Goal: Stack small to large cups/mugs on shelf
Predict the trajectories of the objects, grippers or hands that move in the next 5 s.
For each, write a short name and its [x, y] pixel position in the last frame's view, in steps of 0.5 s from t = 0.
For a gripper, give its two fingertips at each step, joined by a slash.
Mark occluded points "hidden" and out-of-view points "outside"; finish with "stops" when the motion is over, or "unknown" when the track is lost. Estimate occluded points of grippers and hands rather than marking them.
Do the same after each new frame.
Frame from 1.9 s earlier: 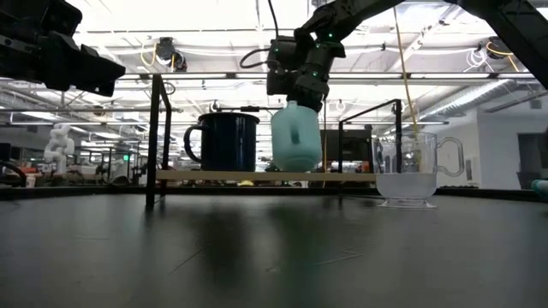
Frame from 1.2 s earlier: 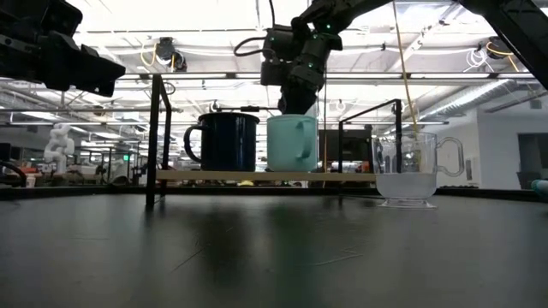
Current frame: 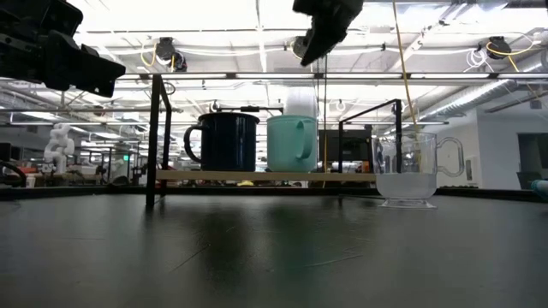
right gripper: [302, 65]/[306, 65] [333, 76]/[337, 77] [364, 88]/[367, 88] [395, 99]/[398, 100] [402, 103]/[405, 104] [397, 96]/[395, 94] [389, 86]/[380, 82] [394, 118]/[389, 114] [395, 139]/[388, 137] [396, 151]/[390, 153] [397, 159]/[392, 159]

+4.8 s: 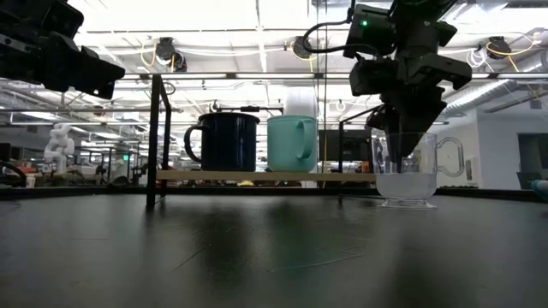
clear glass mug: [411, 169] [413, 159] [390, 142] [384, 118] [388, 122] [360, 84] [346, 73] [342, 101] [340, 126] [337, 139] [342, 147]
right gripper: [397, 158]/[391, 162] [390, 153]/[386, 152] [373, 137]/[371, 135] [373, 112]/[370, 109] [380, 117]/[376, 115] [359, 81]/[357, 79] [346, 69]/[343, 67] [340, 97]/[338, 96] [339, 120]/[337, 119] [336, 133]/[334, 131] [342, 141]/[340, 139]

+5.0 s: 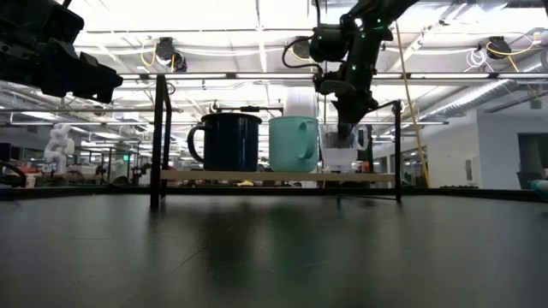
left gripper: [122, 79]/[120, 81] [122, 79]/[120, 81] [122, 79]/[120, 81] [122, 79]/[120, 81] [119, 68]/[117, 71] [116, 54]/[114, 57] [113, 40]/[110, 44] [116, 5]/[113, 8] [124, 21]/[121, 24] [120, 42]/[117, 46] [118, 56]/[116, 59]
right gripper: [342, 141]/[340, 139] [341, 143]/[341, 142] [340, 145]/[342, 145] [339, 144]/[345, 145] [351, 117]/[356, 118] [367, 84]/[369, 83] [383, 51]/[382, 49] [419, 47]/[419, 45] [432, 52]/[431, 49] [426, 56]/[426, 53] [419, 72]/[419, 70]

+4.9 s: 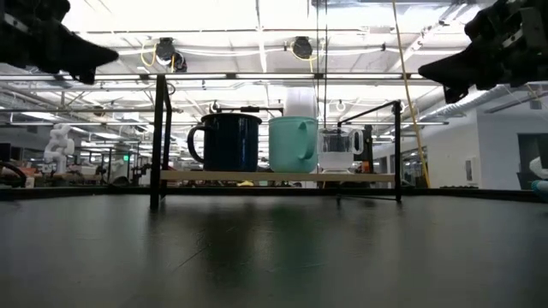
left gripper: [118, 54]/[116, 57] [120, 65]/[117, 68] [122, 75]/[119, 79] stops

